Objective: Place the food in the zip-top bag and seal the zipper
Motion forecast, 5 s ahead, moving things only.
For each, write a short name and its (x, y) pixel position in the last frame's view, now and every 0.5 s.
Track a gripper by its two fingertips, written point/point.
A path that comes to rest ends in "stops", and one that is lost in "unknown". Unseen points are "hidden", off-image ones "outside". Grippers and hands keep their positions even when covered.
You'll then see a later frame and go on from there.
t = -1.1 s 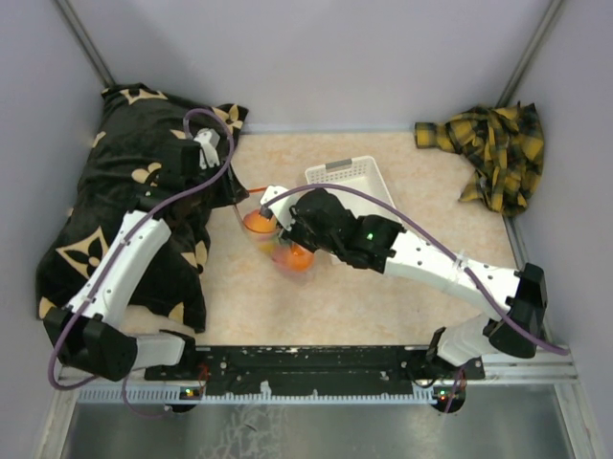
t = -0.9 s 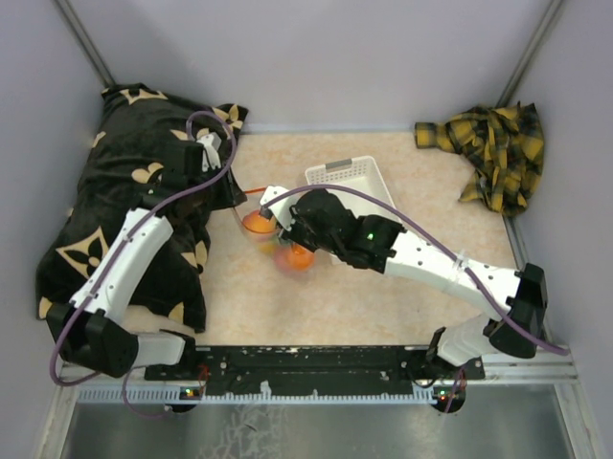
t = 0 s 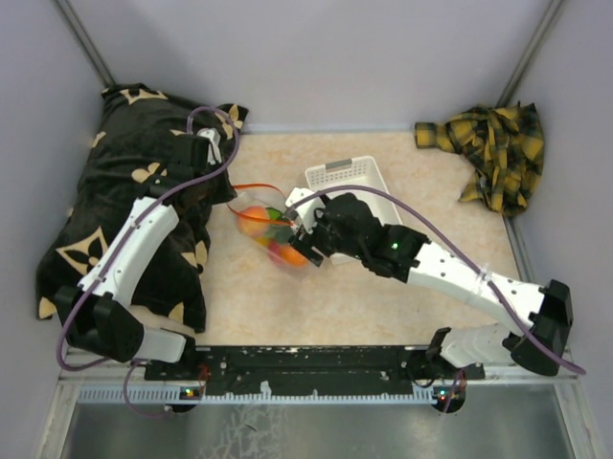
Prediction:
clear zip-top bag with red zipper: (271, 228) (273, 227) (275, 226) (279, 230) (285, 236) (287, 238) (287, 239) (286, 239) (287, 241) (291, 247) (300, 250)
peach: (254, 221) (257, 221) (259, 221) (261, 226) (262, 232) (262, 237) (262, 239) (262, 241) (263, 242) (267, 245) (276, 247)
orange: (296, 253) (297, 251) (298, 249) (303, 249) (309, 249) (311, 249) (312, 250) (313, 250) (315, 251) (320, 254) (325, 254)
dark green avocado: (282, 231) (284, 229) (285, 227) (288, 231) (292, 235) (293, 238) (293, 240) (292, 242) (293, 242) (297, 244) (303, 242)
yellow lemon: (263, 238) (264, 238) (263, 238) (267, 241) (271, 244) (272, 246) (273, 247) (275, 248) (275, 250) (276, 255) (274, 265)
red apple: (281, 252) (281, 252) (281, 252) (287, 253) (293, 255) (297, 256) (297, 255) (298, 255) (299, 256) (303, 261) (303, 266)
robot's left gripper: (235, 194)/(235, 194) (238, 193)/(238, 193) (234, 192)/(239, 191) (213, 156)/(242, 167) (270, 182)/(282, 215) (310, 198)/(310, 230) (317, 217)/(316, 234) (315, 221)/(315, 232) (316, 228)/(316, 229) (307, 223)/(307, 224) (294, 223)/(295, 225)
robot's right gripper: (299, 244)/(315, 218) (299, 243)/(310, 224) (305, 229)/(305, 228) (315, 214)/(315, 214) (315, 222)/(316, 221) (316, 226)/(316, 225) (315, 226)/(315, 226) (315, 226)/(315, 226) (315, 227)/(315, 227) (320, 225)/(320, 224) (339, 221)/(340, 221)

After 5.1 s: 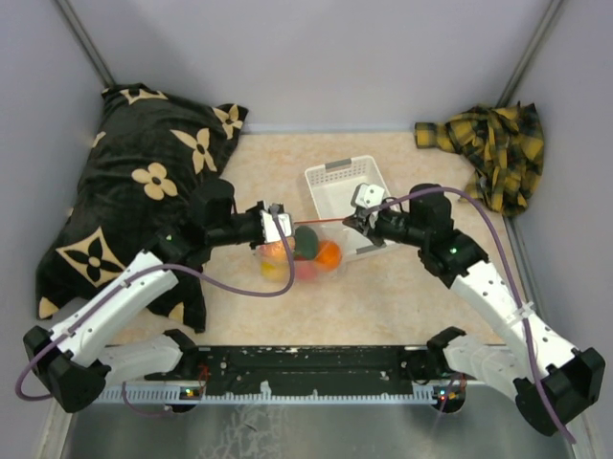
clear zip-top bag with red zipper: (302, 251) (290, 253) (300, 256) (300, 256) (324, 251) (330, 251) (325, 251) (282, 259) (257, 251) (251, 231) (251, 227)
peach: (279, 248) (273, 249) (282, 250) (283, 251) (306, 241) (318, 238) (309, 240) (264, 253) (238, 241) (231, 212) (231, 207)
orange: (327, 254) (317, 259) (330, 261) (330, 259) (351, 256) (361, 257) (355, 258) (314, 256) (288, 248) (279, 237) (277, 229)
dark green avocado: (305, 242) (300, 247) (310, 247) (310, 246) (335, 238) (346, 238) (338, 239) (292, 244) (267, 237) (262, 220) (265, 211)
green striped toy melon: hidden hidden hidden (289, 260) (307, 255) (317, 253) (312, 254) (270, 264) (244, 257) (237, 237) (236, 230)
yellow lemon: (274, 268) (259, 266) (274, 273) (276, 276) (297, 273) (305, 273) (301, 273) (266, 282) (242, 279) (231, 262) (230, 254)
red apple: (304, 268) (292, 271) (306, 273) (306, 273) (325, 271) (335, 272) (330, 271) (295, 271) (269, 266) (258, 255) (258, 248)
robot's left gripper: (290, 222)/(290, 223) (293, 226)/(293, 228) (299, 229)/(299, 231) (297, 229)/(297, 231) (290, 224)/(291, 226) (282, 222)/(282, 224) (276, 223)/(276, 225) (232, 200)/(259, 228) (178, 189)/(218, 203) (159, 208)/(196, 217) (131, 228)/(166, 231)
robot's right gripper: (344, 219)/(345, 219) (335, 231)/(343, 205) (312, 239)/(316, 215) (311, 229)/(311, 228) (338, 216)/(338, 215) (352, 213)/(352, 213) (345, 215)/(345, 214) (291, 228)/(291, 227) (261, 236)/(272, 219) (317, 218)/(343, 197) (399, 211)/(435, 208)

